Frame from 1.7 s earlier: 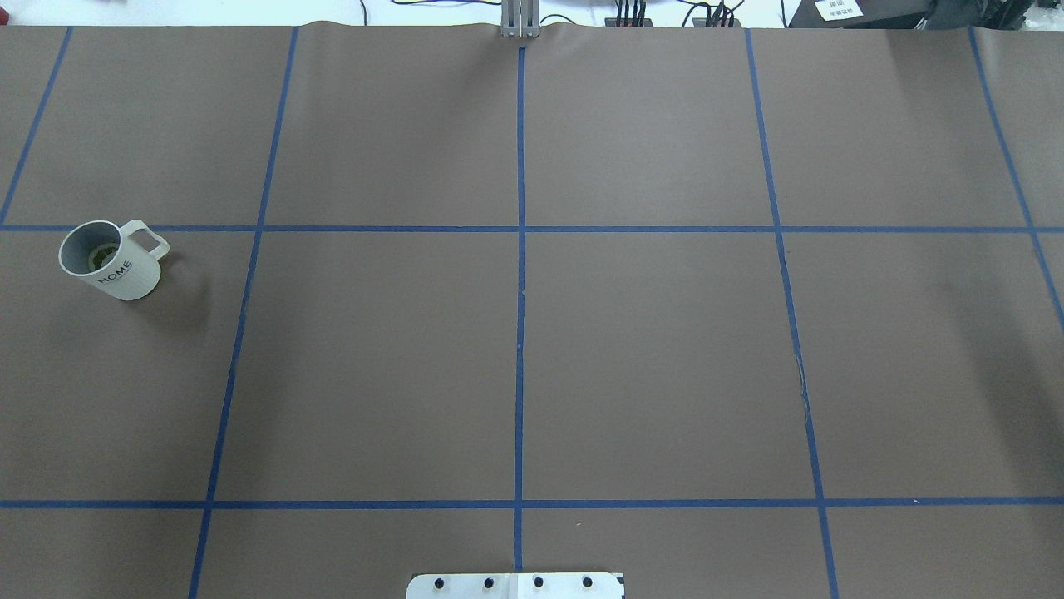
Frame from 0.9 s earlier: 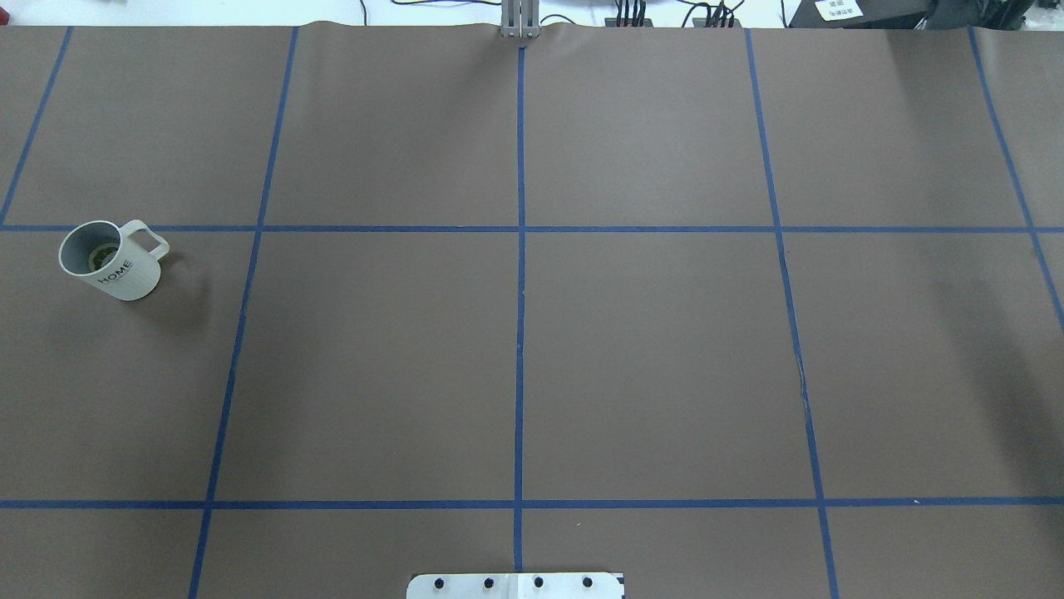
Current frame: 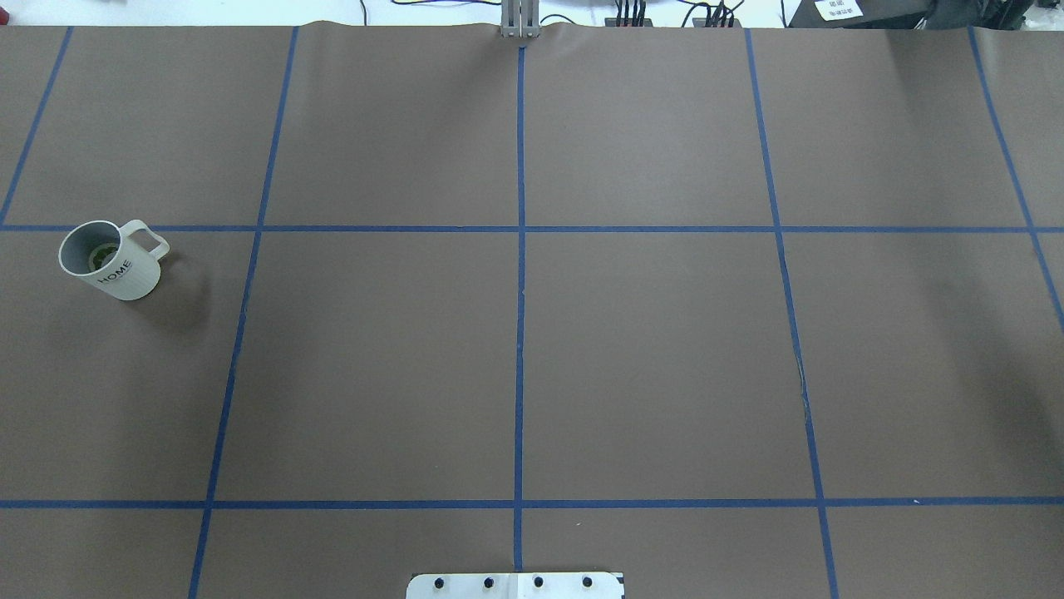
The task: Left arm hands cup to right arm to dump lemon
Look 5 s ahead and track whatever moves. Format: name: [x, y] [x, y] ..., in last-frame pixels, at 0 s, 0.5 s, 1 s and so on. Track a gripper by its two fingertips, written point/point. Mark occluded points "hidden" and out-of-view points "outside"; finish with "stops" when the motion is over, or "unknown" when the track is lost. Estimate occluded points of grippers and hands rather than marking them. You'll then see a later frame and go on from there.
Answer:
white HOME mug: [113, 261] [113, 261] [113, 261] [113, 261] [111, 260] [109, 260] [139, 203] [191, 123] [275, 61] [364, 43] [440, 53]
robot's left gripper: outside outside outside/[42, 220] [32, 237]/[90, 243] [66, 247]/[86, 249] [68, 247]/[70, 247] [74, 212]/[76, 212] [143, 129]/[145, 127] [222, 61]/[224, 59] [341, 62]/[342, 59] [407, 70]/[409, 68]
robot's right gripper: outside [1027, 140]/outside [991, 152]/[1048, 129] [990, 153]/[1046, 131] [990, 154]/[1047, 131] [989, 151]/[1045, 128] [967, 117]/[1018, 84] [893, 95]/[938, 52] [712, 90]/[760, 37] [589, 100]/[645, 43] [535, 123]/[594, 70]

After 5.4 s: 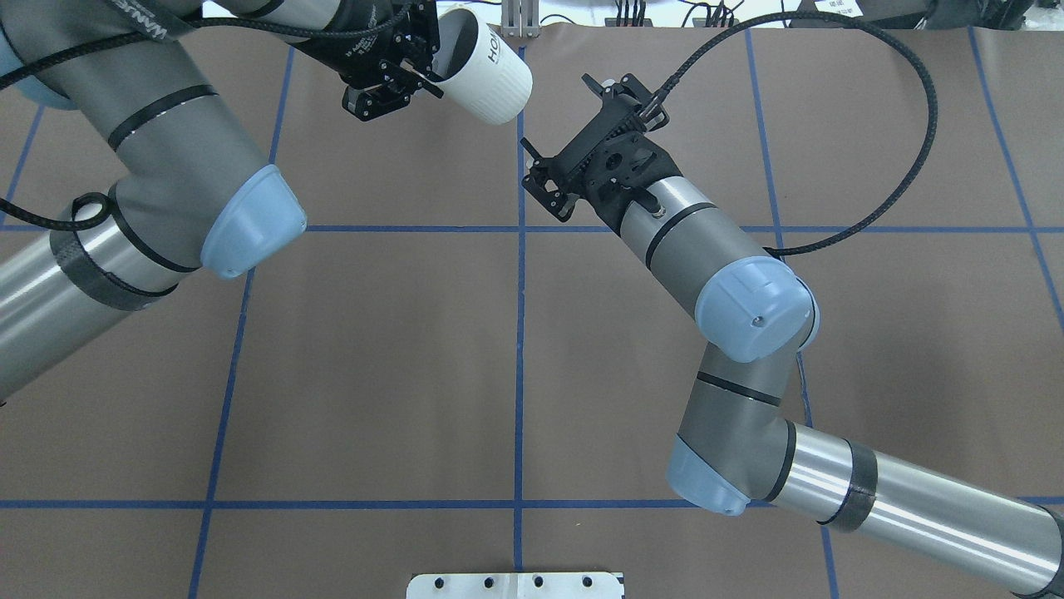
white HOME mug: [482, 68] [510, 84] [527, 89] [541, 92] [547, 96] [548, 96] [549, 95] [549, 94] [551, 93] [600, 95] [663, 89]
robot's left gripper: [436, 89]/[438, 86] [465, 109]/[467, 106] [484, 116]/[486, 113] [498, 116]/[500, 114] [503, 123]/[505, 120] [504, 123]/[506, 120] [506, 122]/[508, 120] [504, 126]/[508, 121] [453, 139]/[503, 82] [310, 121]/[373, 70] [137, 129]/[204, 118]
robot's right gripper: [526, 141]/[582, 84] [525, 148]/[577, 87] [525, 149]/[577, 88] [525, 148]/[577, 87] [526, 145]/[579, 85] [529, 141]/[583, 82] [530, 141]/[584, 82] [533, 138]/[583, 84] [539, 138]/[592, 86] [581, 142]/[639, 101] [625, 131]/[684, 97]

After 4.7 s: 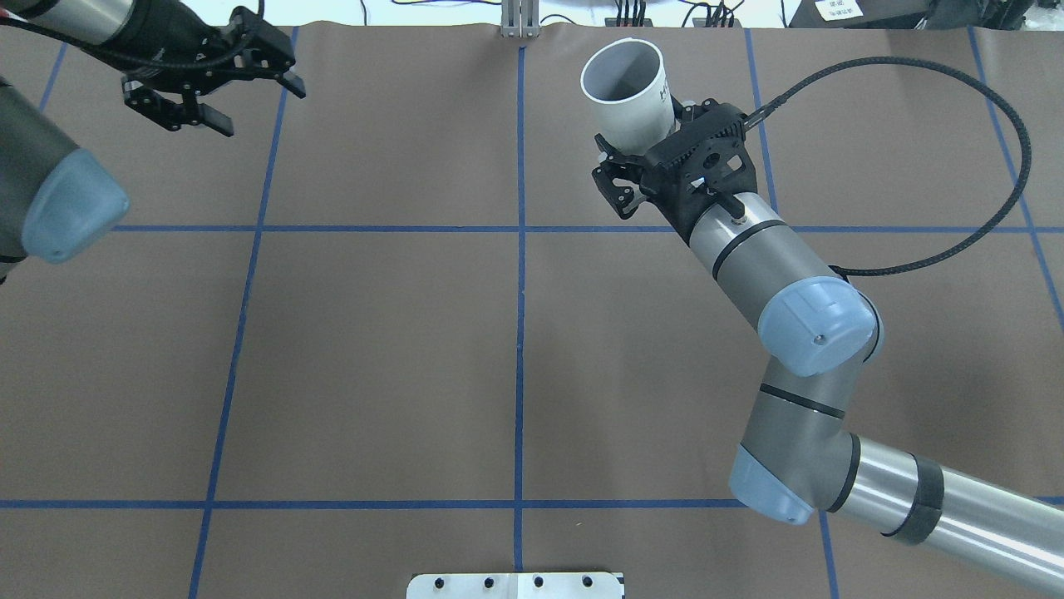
white HOME mug: [628, 96] [698, 88] [828, 106] [945, 143] hidden hidden hidden hidden hidden hidden hidden
robot's left gripper: [235, 126]/[300, 92] [59, 123]/[127, 128] outside outside outside outside outside outside stops
robot's right gripper: [599, 139]/[659, 101] [661, 129]/[718, 96] [779, 143]/[838, 120] [912, 190]/[967, 178] [1045, 253]/outside outside outside outside outside outside outside

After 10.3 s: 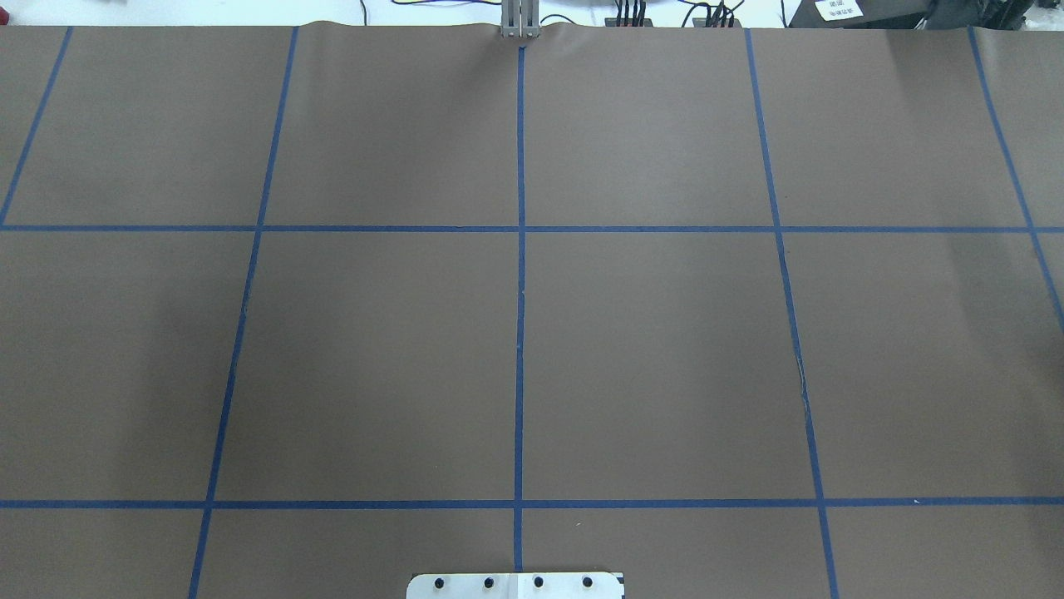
white HOME mug: hidden hidden hidden hidden hidden [1026, 5] [960, 5] [837, 11] [703, 25] [600, 38] [560, 57]
robot's left gripper: outside outside outside outside outside outside outside outside/[45, 106] [152, 74]/[219, 69] [279, 56]/[341, 26] [370, 71]/[429, 27]
robot's right gripper: outside outside outside outside outside [1023, 40]/outside [919, 29]/[971, 6] [785, 45]/[835, 11] [668, 66]/[718, 32] [569, 80]/[621, 49] [526, 96]/[579, 66]

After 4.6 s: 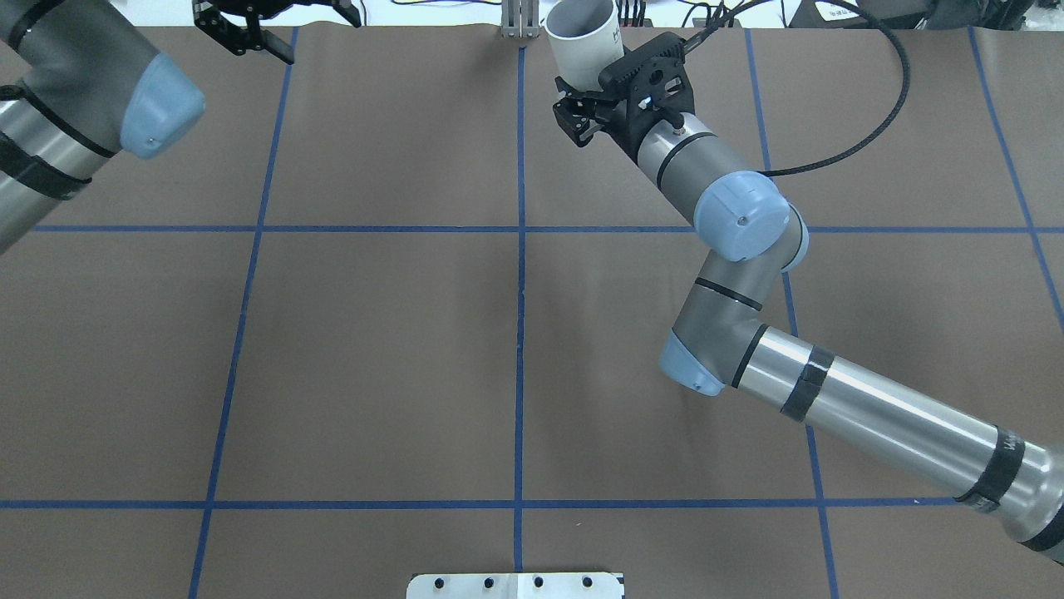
white HOME mug: [585, 40] [556, 60] [533, 78] [526, 88] [522, 85] [518, 91] [512, 99] stops
robot's left gripper: [296, 56]/[357, 23] [377, 73]/[436, 27] [420, 85]/[476, 42] [451, 97]/[485, 73] [463, 102]/[484, 88] [463, 103]/[484, 89] [464, 103]/[483, 90] [465, 109]/[483, 97] stops
robot's right gripper: [559, 82]/[611, 52] [521, 100]/[574, 70] [517, 121]/[565, 82] [516, 129]/[560, 85] [511, 128]/[555, 83] [506, 131]/[552, 89] [499, 141]/[546, 99] stops

